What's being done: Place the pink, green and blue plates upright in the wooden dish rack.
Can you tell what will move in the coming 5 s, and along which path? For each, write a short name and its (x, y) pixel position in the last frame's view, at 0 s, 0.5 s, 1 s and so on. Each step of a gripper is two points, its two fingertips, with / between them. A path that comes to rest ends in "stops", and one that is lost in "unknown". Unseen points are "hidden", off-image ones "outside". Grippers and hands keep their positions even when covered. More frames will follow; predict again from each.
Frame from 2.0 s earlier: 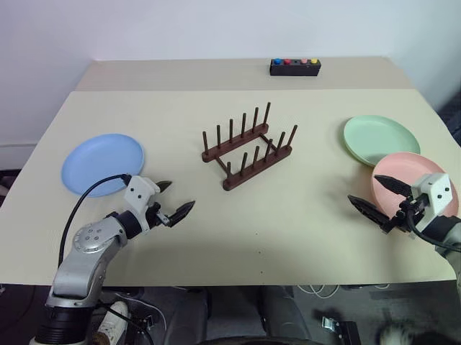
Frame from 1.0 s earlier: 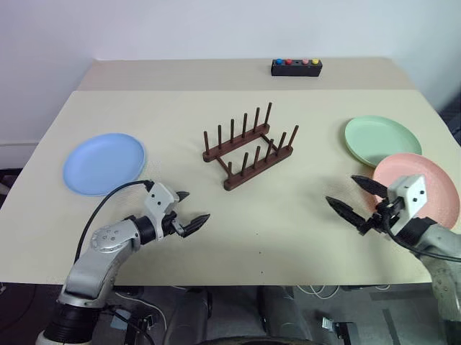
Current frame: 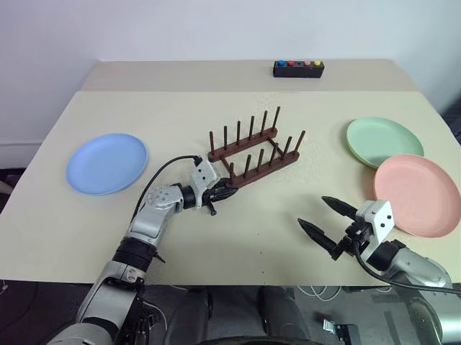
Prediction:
wooden dish rack: (256, 150) (285, 167) (286, 167) (286, 167) (286, 167) (286, 166) (287, 162) (287, 156) stops
left gripper: (231, 180)/(238, 189) (243, 185)/(249, 198) (244, 183)/(249, 197) (228, 178)/(234, 197) (225, 199)/(226, 202) (237, 198)/(239, 200) (240, 190)/(242, 193) (240, 182)/(243, 185) (240, 178)/(242, 180) (249, 193)/(251, 195) (250, 183)/(252, 186)
right gripper: (297, 218)/(321, 197) (297, 223)/(320, 201) (300, 227)/(323, 205) (306, 219)/(321, 206) (311, 212)/(313, 209) (310, 202)/(313, 199) (308, 192)/(311, 190) (307, 183)/(310, 181) (305, 180)/(308, 178) (306, 184)/(309, 182) (306, 185)/(309, 183)

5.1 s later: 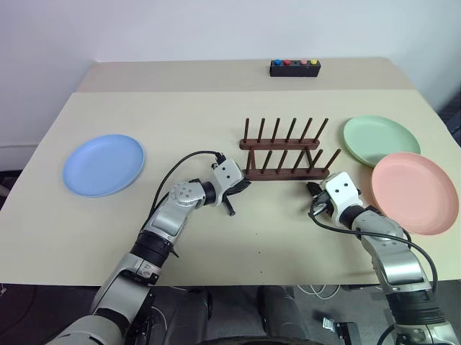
pink plate: (416, 193) (416, 193) (416, 193) (420, 195) (419, 175) (401, 64) (344, 65) (339, 80) (341, 91) (340, 105) (336, 125)
left gripper: (249, 180)/(251, 183) (252, 190)/(253, 193) (256, 203)/(256, 206) (260, 207)/(260, 210) (261, 208)/(262, 210) (260, 203)/(261, 206) (256, 201)/(257, 204) (253, 189)/(253, 192) (252, 189)/(253, 192) (251, 191)/(252, 194) (249, 193)/(250, 196)
right gripper: (306, 185)/(309, 183) (334, 188)/(353, 179) (368, 192)/(407, 175) (377, 203)/(399, 193) (384, 190)/(392, 185) (372, 103)/(390, 98) (342, 82)/(352, 80) (341, 90)/(351, 89) (344, 97)/(354, 97) (346, 104)/(356, 104) (346, 110)/(361, 109)

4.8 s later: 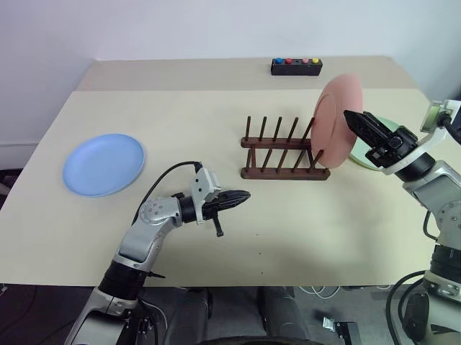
green plate: (378, 143) (378, 143) (378, 143) (386, 141) (421, 116) (427, 64) (342, 84) (294, 102) (297, 108) (297, 120) (297, 122)
left gripper: (249, 193)/(251, 196) (249, 193)/(250, 196) (250, 193)/(252, 196) (249, 194)/(250, 197) (249, 195)/(250, 198) (250, 192)/(251, 195) (247, 185)/(248, 188) (246, 183)/(247, 185) (243, 186)/(244, 189) stops
right gripper: (344, 111)/(354, 111) (350, 118)/(369, 112) (354, 159)/(379, 142) (364, 170)/(378, 157) (392, 146)/(397, 141) (393, 102)/(399, 99) (328, 108)/(335, 106) (291, 116)/(299, 115) (293, 116)/(303, 115) (288, 122)/(310, 114) (293, 123)/(320, 103)

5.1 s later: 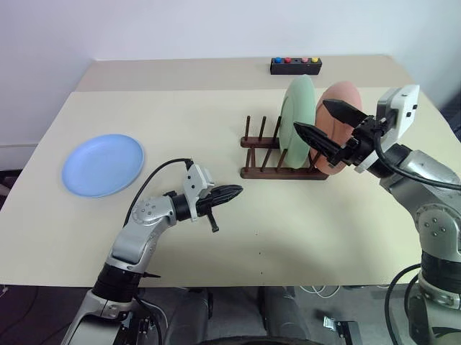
blue plate: (102, 165) (102, 165) (102, 165) (100, 163) (120, 136) (171, 99) (228, 69) (254, 60) (249, 63) (245, 66) (240, 74)
left gripper: (242, 187)/(243, 190) (218, 168)/(220, 172) (97, 158)/(118, 154) (60, 162)/(75, 161) (81, 140)/(85, 139) (123, 90)/(127, 90) (174, 48)/(178, 48) (191, 31)/(205, 32) (129, 27)/(164, 22) (82, 53)/(123, 44) (159, 130)/(186, 145)
right gripper: (294, 123)/(323, 101) (279, 118)/(310, 79) (249, 149)/(271, 108) (237, 167)/(253, 126) (239, 165)/(257, 125) (240, 157)/(255, 116) (240, 145)/(249, 103) (243, 134)/(245, 112) (245, 127)/(243, 121) (241, 122)/(242, 117) (235, 110)/(241, 106)

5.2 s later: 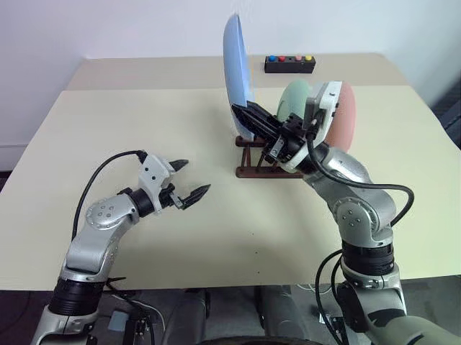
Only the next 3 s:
blue plate: (238, 78) (242, 92) (248, 101) (255, 113) (256, 125) (258, 126) (262, 127)
left gripper: (189, 161)/(211, 185) (198, 165)/(219, 190) (203, 169)/(223, 195) (203, 169)/(223, 195) (203, 168)/(223, 194) (201, 165)/(221, 191) (179, 160)/(200, 183)
right gripper: (232, 105)/(241, 102) (237, 112)/(246, 110) (243, 117)/(252, 115) (250, 118)/(261, 116) (244, 119)/(269, 110) (266, 116)/(292, 97) (349, 168)/(377, 142)

